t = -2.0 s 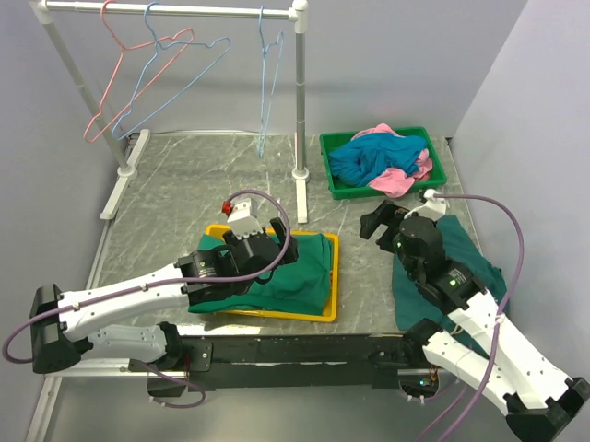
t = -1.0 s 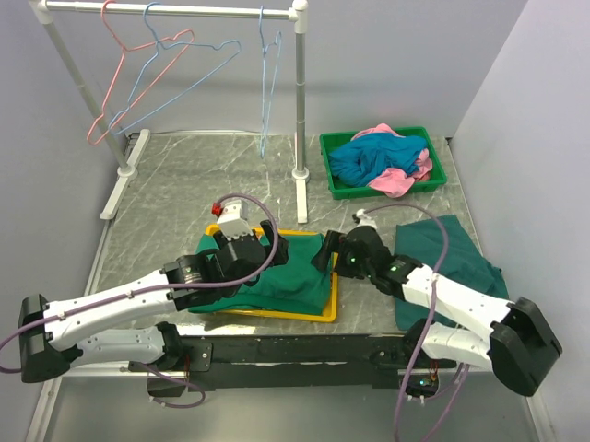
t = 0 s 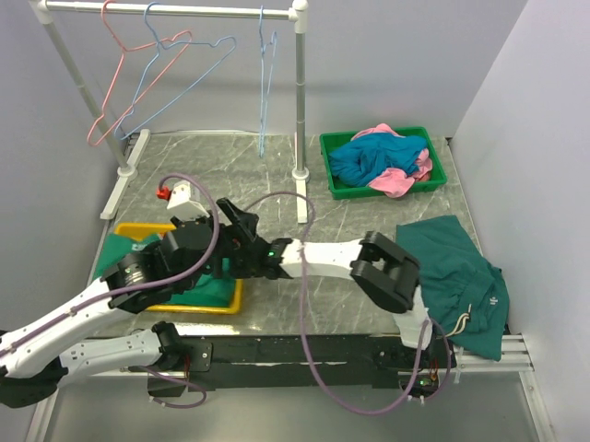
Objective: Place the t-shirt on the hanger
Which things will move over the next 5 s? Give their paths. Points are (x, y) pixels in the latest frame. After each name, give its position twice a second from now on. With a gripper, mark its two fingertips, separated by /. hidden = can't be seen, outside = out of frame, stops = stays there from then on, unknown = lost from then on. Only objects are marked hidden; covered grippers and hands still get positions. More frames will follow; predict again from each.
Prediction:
blue t-shirt: (373, 157) (373, 157) (373, 157) (373, 157) (373, 157) (373, 156) (378, 143) (408, 100) (383, 112) (361, 173) (352, 226)
yellow tray: (173, 268) (149, 270) stops
green shirt with white lettering: (164, 270) (136, 271) stops
robot's left gripper: (224, 225)/(255, 216) (217, 225)/(248, 216) (226, 218)/(257, 210) (228, 224)/(259, 218) (239, 238)/(270, 235) (236, 237)/(267, 234) (237, 235)/(268, 232) (244, 228)/(274, 226) (248, 225)/(278, 223) (248, 226)/(278, 223) (260, 259)/(288, 260)
robot's right gripper: (212, 273)/(240, 272) (187, 278)/(215, 275) (235, 256)/(265, 253) (336, 171)/(363, 183) (358, 137)/(381, 149) (371, 149)/(372, 149) (386, 105)/(386, 105) (425, 15)/(425, 15) outside (426, 23)/(426, 23) (364, 192)/(388, 204)

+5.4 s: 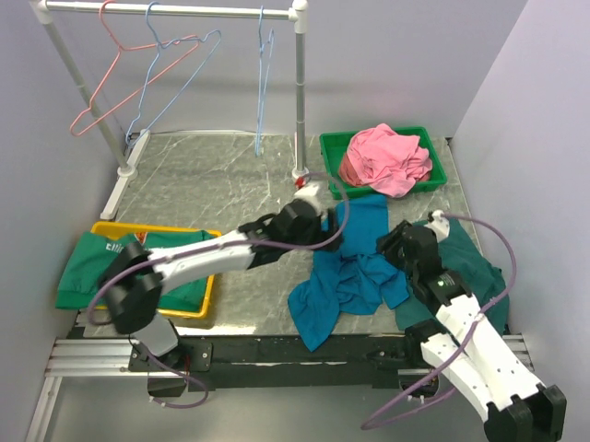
blue t-shirt: (345, 272) (345, 272) (345, 272) (336, 272) (325, 272) (320, 272) (320, 272) (319, 272) (318, 269) (315, 248) (310, 209)
robot's left gripper: (317, 236)/(341, 240) (367, 242)/(384, 249) (376, 250)/(377, 251) (329, 216)/(329, 216) (254, 246)/(254, 246) (218, 253)/(234, 242) (285, 234)/(301, 231) (305, 231)/(320, 229) (300, 234)/(300, 234) (258, 190)/(258, 190) (213, 83)/(213, 83)
robot's right gripper: (380, 239)/(392, 248) (409, 235)/(418, 245) (409, 239)/(418, 249) (390, 237)/(400, 247) (349, 246)/(369, 257) (350, 239)/(370, 248) (334, 239)/(351, 243) (329, 244)/(339, 246) (339, 244)/(339, 244) (363, 191)/(363, 191) (427, 77)/(427, 77)

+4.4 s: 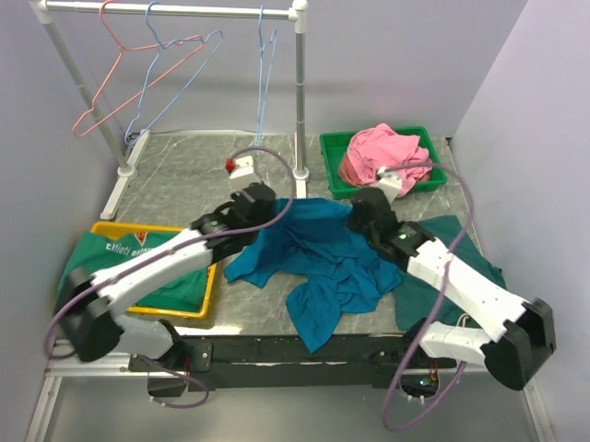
blue t-shirt: (316, 259) (312, 219) (307, 180) (300, 221) (294, 249) (293, 255) stops
light blue wire hanger: (264, 88) (265, 88) (267, 88) (268, 88) (268, 88) (265, 88) (267, 88) (265, 83) (247, 76) (237, 120) (256, 180)
robot's left gripper: (269, 203)/(269, 203) (223, 106)/(223, 106) (234, 137)/(234, 137) (248, 280)/(256, 279) (231, 217)/(249, 214) (241, 95)/(267, 92) (258, 104)/(276, 105) (260, 101)/(260, 101) (247, 88)/(247, 88) (230, 133)/(230, 133) (224, 210)/(224, 210)
robot's right gripper: (353, 214)/(353, 214) (413, 104)/(413, 104) (396, 132)/(396, 132) (347, 269)/(362, 274) (341, 251)/(357, 257) (335, 246)/(352, 251) (335, 244)/(353, 248) (334, 244)/(352, 249) (333, 243)/(352, 247) (335, 244)/(352, 247) (323, 273)/(337, 273)

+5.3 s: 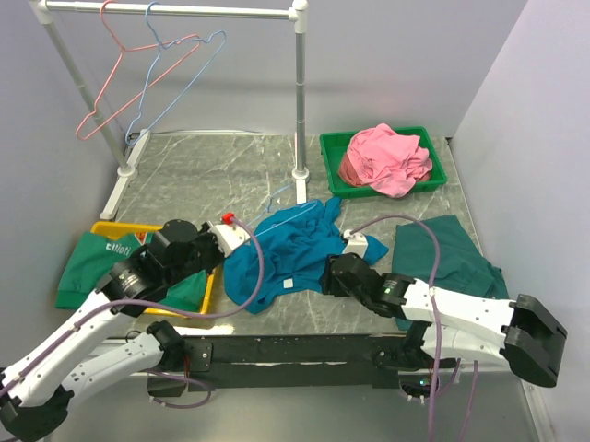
blue t-shirt: (293, 255) (293, 255) (293, 255) (294, 255) (295, 253) (298, 251) (303, 254) (309, 255) stops
light blue wire hanger: (275, 219) (272, 239) (274, 257) (278, 267) (285, 264) (294, 256) (304, 259) (313, 260) (318, 257) (324, 260) (330, 267)
robot's left gripper: (229, 241)/(229, 241) (224, 257)/(224, 257) (223, 271)/(223, 271) (227, 278)/(227, 278) (243, 277)/(243, 277) (272, 264)/(272, 264) (290, 269)/(290, 269) (298, 270)/(298, 270) (301, 268)/(301, 268) (316, 267)/(316, 267) (317, 269)/(320, 272)
robot's right gripper: (320, 280)/(333, 279) (320, 287)/(333, 286) (327, 278)/(327, 278) (332, 273)/(332, 273) (331, 258)/(331, 258) (319, 226)/(319, 226) (342, 235)/(347, 236) (348, 229)/(368, 233) (349, 231)/(368, 232) (329, 231)/(349, 228) (345, 227)/(345, 227)

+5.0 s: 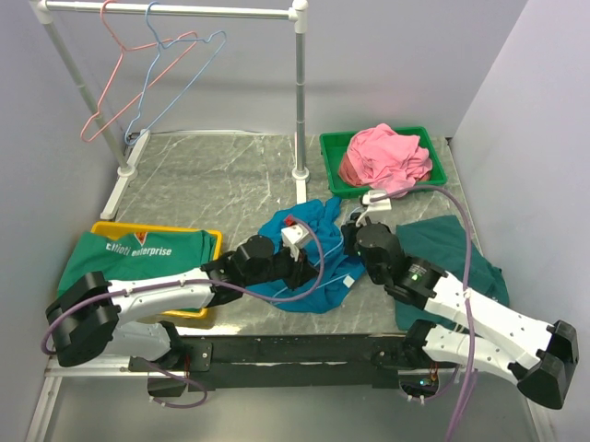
blue t-shirt: (310, 257) (310, 258) (309, 258) (308, 258) (307, 258) (306, 259) (306, 259) (305, 256) (311, 246) (315, 231) (318, 205)
light blue wire hanger: (329, 266) (336, 272) (344, 275) (348, 276) (348, 277) (348, 280) (347, 277) (343, 259) (339, 232) (340, 200) (348, 158)
robot's left gripper: (318, 270)/(320, 272) (292, 242)/(308, 247) (306, 280)/(320, 283) (319, 296)/(332, 298) (315, 295)/(326, 297) (312, 300)/(325, 302) (321, 304)/(321, 304) (305, 289)/(305, 289) (281, 261)/(281, 261) (264, 243)/(264, 243) (272, 167)/(272, 167)
robot's right gripper: (345, 226)/(345, 226) (349, 236)/(349, 236) (358, 241)/(358, 241) (359, 242)/(359, 242) (358, 242)/(358, 242) (358, 242)/(358, 242) (357, 241)/(357, 241) (363, 222)/(363, 222) (367, 188)/(367, 188) (369, 174)/(369, 174) (356, 109)/(356, 109)

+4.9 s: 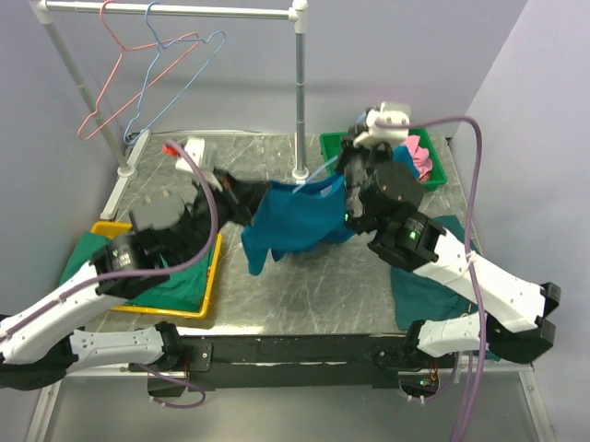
blue t-shirt: (318, 210) (318, 186) (306, 186) (316, 171) (298, 200) (326, 189) (310, 213) (304, 223) (299, 228) (301, 224) (301, 221)
light blue wire hanger: (346, 164) (355, 136) (328, 134) (336, 113) (327, 124) (369, 122) (339, 140) (325, 150) (320, 154) stops
robot's left gripper: (270, 182)/(270, 182) (246, 170)/(246, 170) (271, 134)/(271, 134) (269, 131)/(270, 132) (259, 134)/(284, 141) (224, 144)/(245, 154) (260, 194)/(272, 204) (277, 200)/(281, 203) (285, 187)/(290, 191) (247, 179)/(262, 190) (260, 199)/(264, 203)
robot's right gripper: (356, 126)/(356, 126) (370, 92)/(370, 92) (322, 90)/(322, 90) (348, 57)/(348, 57) (321, 81)/(321, 81) (382, 67)/(382, 67) (336, 103)/(336, 103) (328, 107)/(328, 107) (319, 113)/(319, 113) (324, 105)/(324, 105) (321, 107)/(321, 107)

